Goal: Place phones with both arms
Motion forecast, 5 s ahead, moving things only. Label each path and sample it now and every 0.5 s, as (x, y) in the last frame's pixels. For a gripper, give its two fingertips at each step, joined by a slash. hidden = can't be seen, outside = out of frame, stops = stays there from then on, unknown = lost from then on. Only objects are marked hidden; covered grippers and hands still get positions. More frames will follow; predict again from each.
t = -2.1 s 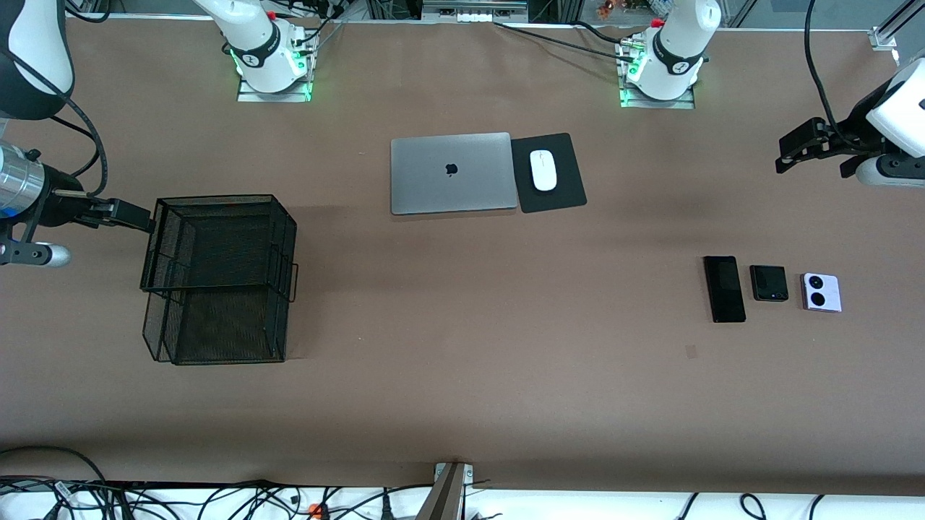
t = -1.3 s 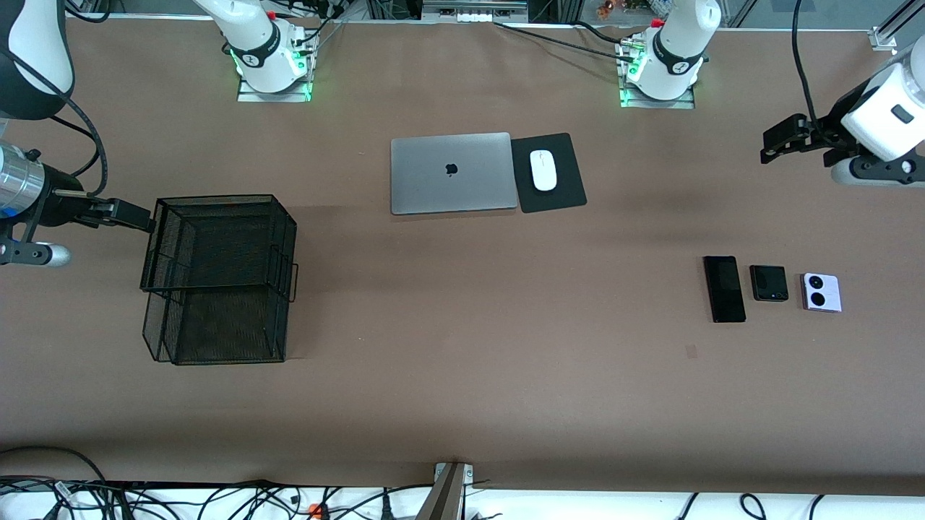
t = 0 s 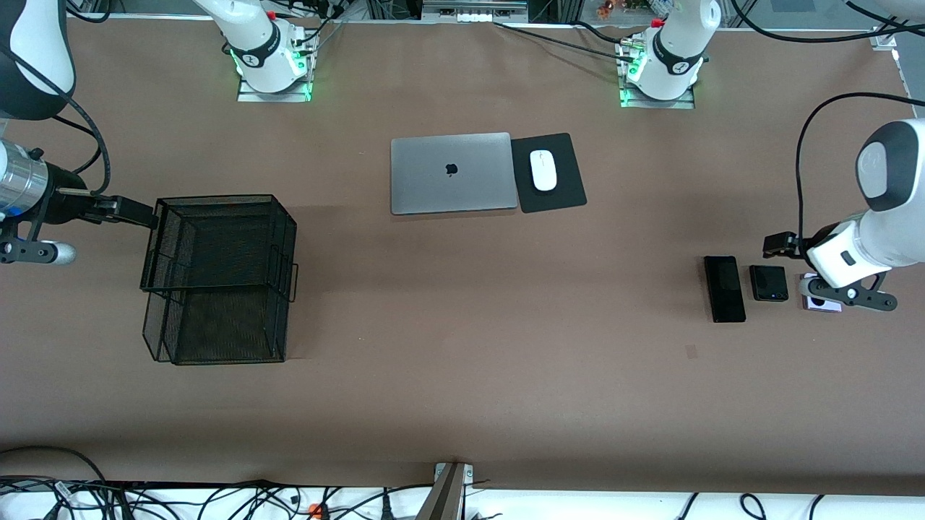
long black phone: (724, 289) (724, 289) (724, 289) (724, 289) (724, 289) (724, 289) (723, 290) (706, 296) (684, 302) (608, 296) (516, 286)
robot's left gripper: (767, 253)/(815, 264) (753, 279)/(797, 287) (730, 296)/(769, 297) (714, 294)/(750, 292) (708, 292)/(744, 289) (703, 292)/(738, 290) (707, 293)/(736, 291) (704, 295)/(733, 292) (673, 305)/(704, 301) (590, 298)/(621, 293) (498, 289)/(530, 284)

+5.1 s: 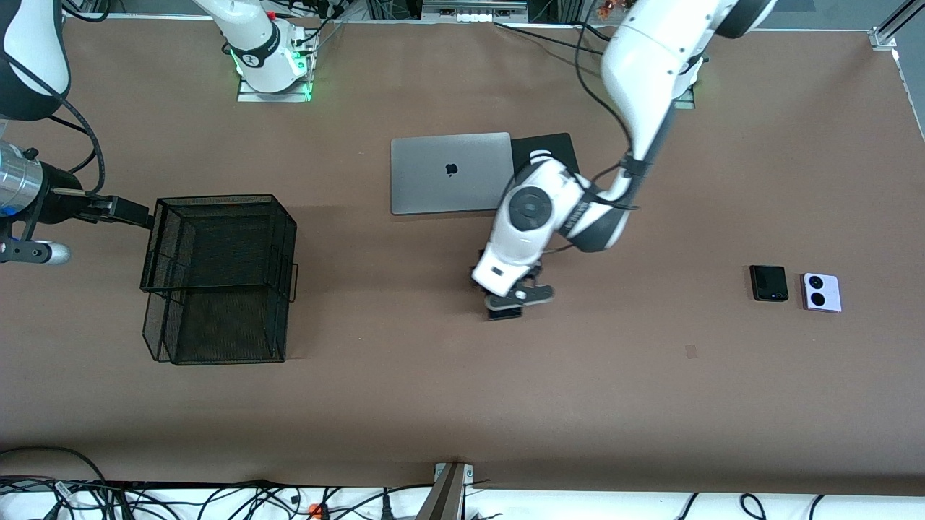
long black phone: (502, 285) (462, 280) (448, 285) stops
robot's left gripper: (486, 286)/(517, 281) (440, 279)/(471, 277) (431, 285)/(462, 284) (432, 287)/(463, 287) (427, 290)/(465, 289) (487, 307)/(530, 303) (582, 307)/(626, 310) (683, 306)/(729, 318) (747, 306)/(792, 321) (770, 303)/(813, 315) (768, 287)/(808, 296)
robot's right gripper: (100, 218)/(150, 224) (96, 219)/(146, 225) (95, 219)/(145, 225) (95, 219)/(145, 225) (95, 219)/(145, 225) (95, 219)/(145, 225) (154, 226)/(205, 226) (296, 254)/(343, 254) (412, 282)/(453, 281) (418, 292)/(457, 289) (429, 295)/(467, 291)

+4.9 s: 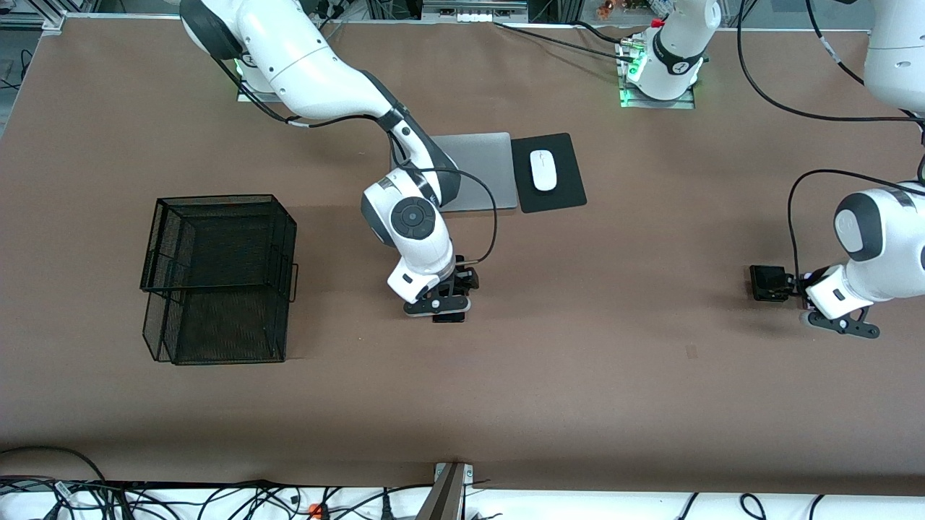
long black phone: (448, 287) (448, 287) (452, 289) (445, 292) (379, 301) (231, 271) (189, 228) (198, 231) (192, 239) stops
robot's left gripper: (770, 292)/(810, 301) (767, 285)/(807, 290) (762, 287)/(800, 289) (756, 288)/(793, 287) (754, 287)/(791, 286) (757, 285)/(795, 287) (761, 286)/(798, 288) (761, 290)/(799, 292) (758, 291)/(795, 292) stops
robot's right gripper: (427, 295)/(465, 292) (433, 291)/(470, 287) (436, 292)/(467, 288) (432, 294)/(462, 290) (366, 301)/(401, 302) (216, 265)/(258, 267) (172, 225)/(209, 226) (182, 231)/(216, 231) (178, 237)/(212, 237) (170, 239)/(204, 239) (167, 240)/(205, 240)

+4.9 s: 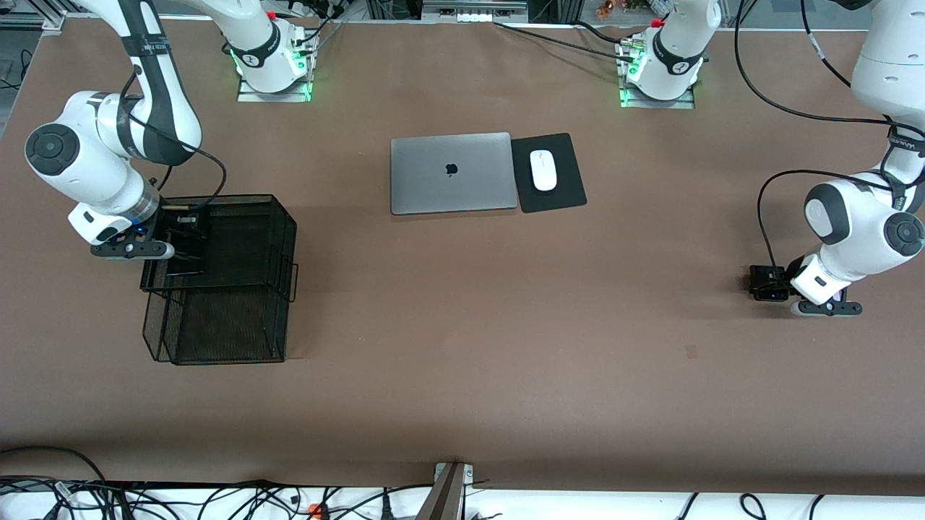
small black folded phone: (769, 283) (768, 283) (764, 284) (744, 295) (669, 295) hidden hidden hidden hidden (456, 295) (457, 295)
robot's left gripper: (754, 290)/(790, 291) (753, 292)/(787, 293) (753, 294)/(783, 293) (733, 306)/(765, 304) (652, 309)/(685, 308) (568, 290)/(601, 288) (489, 281)/(521, 281) (450, 287)/(481, 285) (444, 301)/(474, 295) (441, 303)/(477, 292) (485, 289)/(524, 280)
robot's right gripper: (167, 239)/(205, 239) (154, 242)/(193, 242) (122, 227)/(166, 227) (90, 229)/(143, 230) (101, 232)/(154, 233) (109, 233)/(162, 232) (108, 233)/(161, 232) (107, 232)/(160, 232) (106, 232)/(160, 232) (106, 232)/(159, 232) (129, 234)/(182, 231)

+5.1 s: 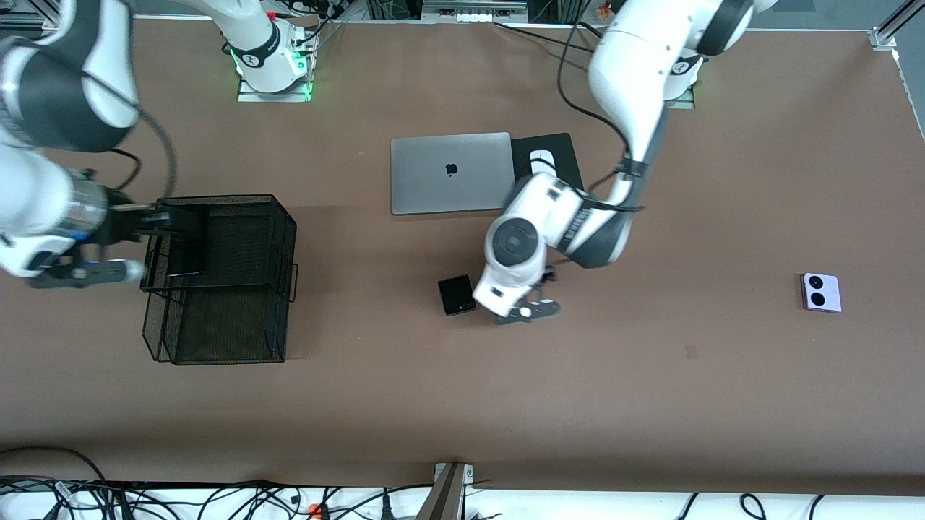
small black folded phone: (457, 295) (457, 295) (457, 295) (457, 295) (457, 295) (456, 295) (435, 300) (318, 289) (234, 252) (233, 247) (232, 243)
robot's left gripper: (499, 288)/(539, 280) (600, 289)/(643, 291) (705, 287)/(752, 298) (777, 284)/(822, 297) (808, 283)/(852, 289) (811, 286)/(854, 291) (800, 289)/(840, 293) (808, 288)/(849, 292) (803, 289)/(842, 292) stops
robot's right gripper: (145, 236)/(197, 231) (294, 266)/(341, 253) (411, 289)/(451, 279) (437, 294)/(474, 284) (437, 295)/(474, 285) (438, 295)/(474, 285) (429, 302)/(460, 294) (287, 285)/(329, 283) (205, 220)/(240, 225) (211, 215)/(245, 222) (215, 222)/(248, 228)

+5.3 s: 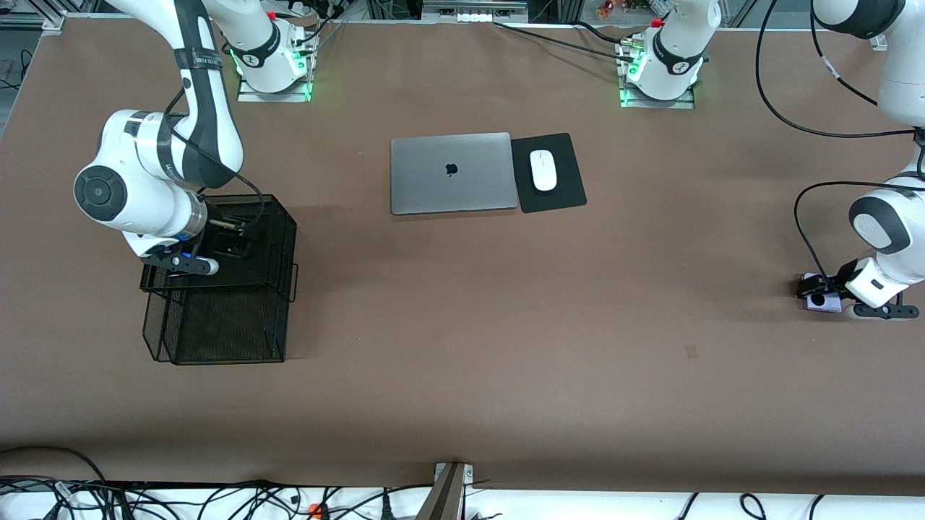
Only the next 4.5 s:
lilac folded phone: (821, 293) (820, 297) (781, 303) (712, 310) (647, 316) hidden hidden hidden hidden (457, 286)
robot's left gripper: (801, 295)/(837, 297) (802, 298)/(835, 299) (791, 310)/(823, 310) (722, 330)/(754, 328) (621, 320)/(654, 318) (524, 300)/(556, 293) (456, 287)/(488, 282) (438, 286)/(470, 284) (437, 290)/(473, 284) (461, 292)/(499, 282)
robot's right gripper: (215, 225)/(252, 233) (207, 230)/(248, 238) (178, 218)/(222, 228) (182, 226)/(226, 237) (184, 231)/(228, 241) (185, 249)/(231, 254) (191, 250)/(237, 256) stops

